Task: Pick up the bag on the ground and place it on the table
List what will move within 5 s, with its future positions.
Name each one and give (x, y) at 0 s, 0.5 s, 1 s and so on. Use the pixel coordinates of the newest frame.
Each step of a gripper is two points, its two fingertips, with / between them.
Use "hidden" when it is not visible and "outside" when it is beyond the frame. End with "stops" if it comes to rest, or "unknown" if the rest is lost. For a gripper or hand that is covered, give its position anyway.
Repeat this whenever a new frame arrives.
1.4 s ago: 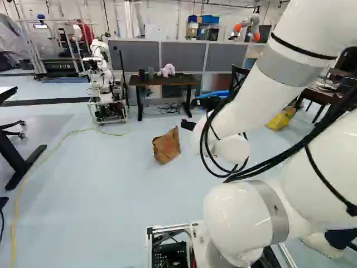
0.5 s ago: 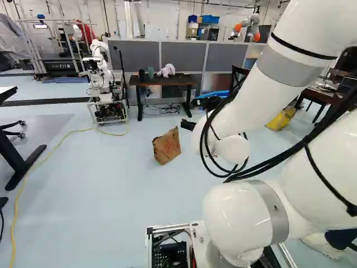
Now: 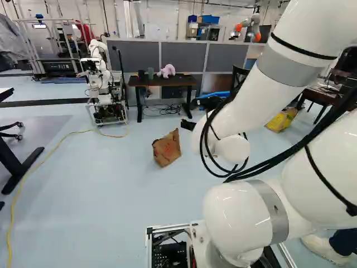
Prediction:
brown paper bag: (167, 149) (171, 154) (175, 159) (183, 166) (189, 176) (190, 180) stops
robot's right gripper: (185, 120)/(209, 119) (185, 120)/(209, 119) (185, 120)/(209, 119) (185, 120)/(209, 119) (185, 120)/(209, 119) (184, 119)/(208, 118) (183, 117)/(206, 116) (182, 119)/(204, 118) (182, 123)/(203, 124) (182, 128)/(202, 129) (182, 134)/(201, 135)

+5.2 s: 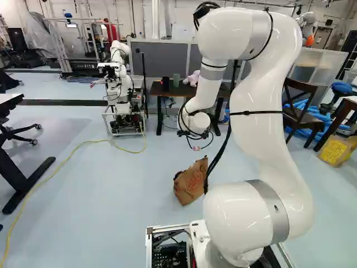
robot's right gripper: (182, 137)/(201, 139) (182, 143)/(201, 146) (182, 147)/(200, 150) (181, 149)/(198, 153) (180, 153)/(197, 159) (181, 157)/(196, 166) (182, 159)/(194, 171) (182, 162)/(192, 175) (182, 165)/(192, 178) (183, 168)/(193, 181) (183, 170)/(192, 182)

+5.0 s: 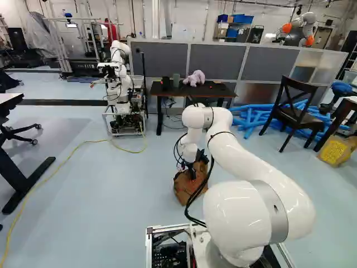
robot's right gripper: (183, 170)/(192, 182) (187, 176)/(188, 178) (187, 177)/(187, 177) (187, 176)/(188, 176) (187, 178)/(187, 178) (187, 179)/(187, 180) (187, 179)/(188, 180) (188, 178)/(188, 179) (188, 177)/(189, 177) (189, 175)/(190, 175) (190, 173)/(191, 174)

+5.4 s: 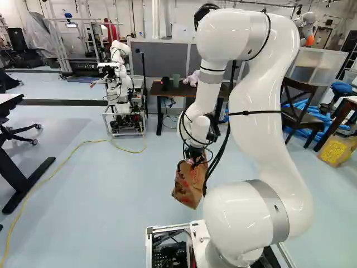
brown paper bag: (190, 181) (191, 179) (192, 176) (194, 174) (196, 170) (198, 167) (200, 162) (202, 157) (204, 152) (205, 148) (206, 141)
robot's right gripper: (191, 170)/(192, 171) (192, 167)/(192, 168) (193, 164)/(193, 165) (194, 161)/(195, 162) (196, 159)/(197, 159) (198, 154)/(199, 155) (200, 149)/(201, 150) (202, 145)/(204, 146) (205, 141)/(206, 141) (206, 136)/(207, 136) (207, 130)/(208, 131)

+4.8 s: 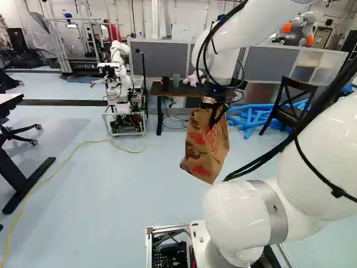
brown paper bag: (206, 144) (207, 137) (208, 132) (208, 127) stops
robot's right gripper: (207, 133)/(208, 133) (208, 126)/(209, 127) (209, 119)/(210, 120) stops

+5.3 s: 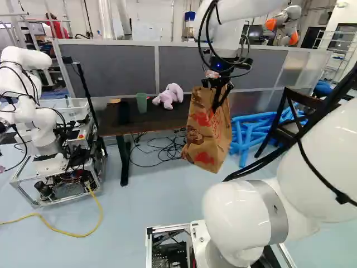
brown paper bag: (208, 127) (208, 127) (207, 127) (206, 125) (203, 121) (199, 117) (195, 113) (191, 109) (188, 106) (186, 105) (185, 104)
robot's right gripper: (210, 118)/(211, 119) (210, 118)/(211, 119) (210, 118)/(211, 119) (208, 116)/(210, 117) (205, 113)/(206, 113) (200, 110)/(201, 110) (196, 106)/(197, 106) (192, 101)/(193, 102) (188, 98)/(189, 98) (186, 98)/(187, 98) (185, 98)/(186, 99)

